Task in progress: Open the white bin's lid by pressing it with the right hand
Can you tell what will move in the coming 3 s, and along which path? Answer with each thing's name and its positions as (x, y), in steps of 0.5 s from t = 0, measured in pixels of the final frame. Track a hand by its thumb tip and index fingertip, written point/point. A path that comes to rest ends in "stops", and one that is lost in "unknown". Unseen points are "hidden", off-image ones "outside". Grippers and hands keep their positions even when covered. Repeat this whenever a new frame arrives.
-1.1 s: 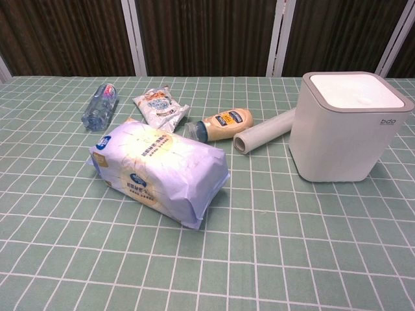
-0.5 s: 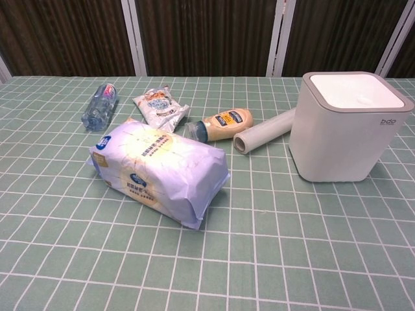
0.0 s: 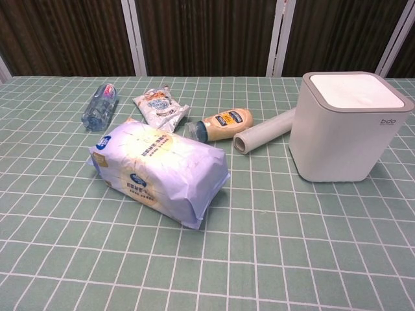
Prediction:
white bin lid: (356, 91) (356, 91) (352, 89) (354, 83) (353, 65) (345, 56) (345, 56)
right robot hand: outside outside (404, 139)/(364, 93) (406, 129)/(366, 80) (410, 111)/(370, 57) outside outside

